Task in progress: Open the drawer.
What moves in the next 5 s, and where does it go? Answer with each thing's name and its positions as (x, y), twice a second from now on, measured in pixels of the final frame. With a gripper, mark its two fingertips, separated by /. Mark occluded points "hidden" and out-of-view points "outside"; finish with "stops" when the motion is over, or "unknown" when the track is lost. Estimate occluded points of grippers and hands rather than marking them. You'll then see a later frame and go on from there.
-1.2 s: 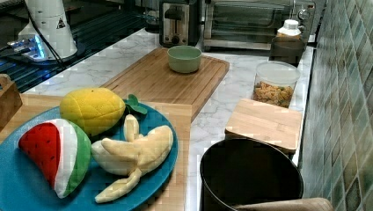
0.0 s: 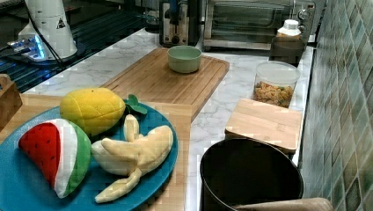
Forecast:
black robot gripper: (174, 24)/(177, 19) (161, 43)/(167, 35) (143, 63)/(154, 53) (129, 79)/(142, 68) (120, 90)/(134, 80) (114, 100)/(128, 91) (116, 108)/(126, 102) (118, 117)/(124, 113) (121, 112)/(127, 108) (124, 103)/(130, 100) (128, 95)/(133, 92)

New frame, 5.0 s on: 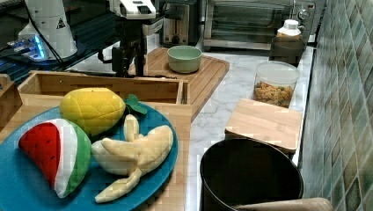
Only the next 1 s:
wooden drawer: (98, 114) (105, 102) (110, 95)
black robot gripper: (128, 95)/(133, 92) (130, 88)/(143, 80) (132, 83)/(149, 73)

